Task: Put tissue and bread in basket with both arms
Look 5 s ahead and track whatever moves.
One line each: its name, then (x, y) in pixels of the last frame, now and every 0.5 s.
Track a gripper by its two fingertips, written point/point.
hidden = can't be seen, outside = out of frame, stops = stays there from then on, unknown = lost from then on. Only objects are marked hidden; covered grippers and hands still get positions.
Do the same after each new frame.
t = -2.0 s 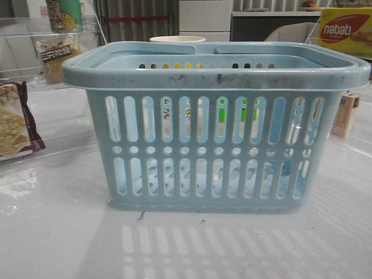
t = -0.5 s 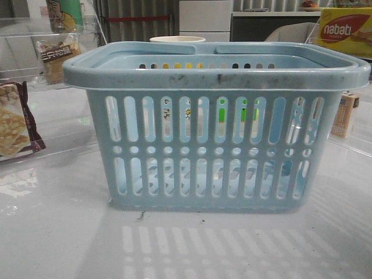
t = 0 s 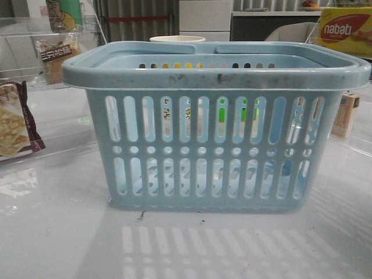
black tissue pack: hidden hidden hidden hidden hidden hidden (227, 62) (249, 146) (257, 177) stops

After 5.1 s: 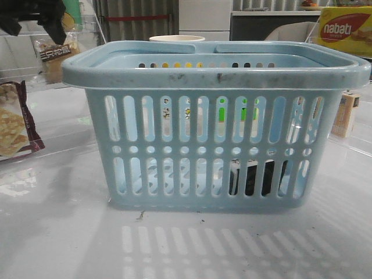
packaged bread: (59, 59) (55, 38) (50, 8) hidden (186, 144) (177, 155) stops
left gripper: (15, 35)/(61, 44) (27, 57)/(64, 64) outside outside (177, 35)/(209, 44) outside outside outside outside outside outside

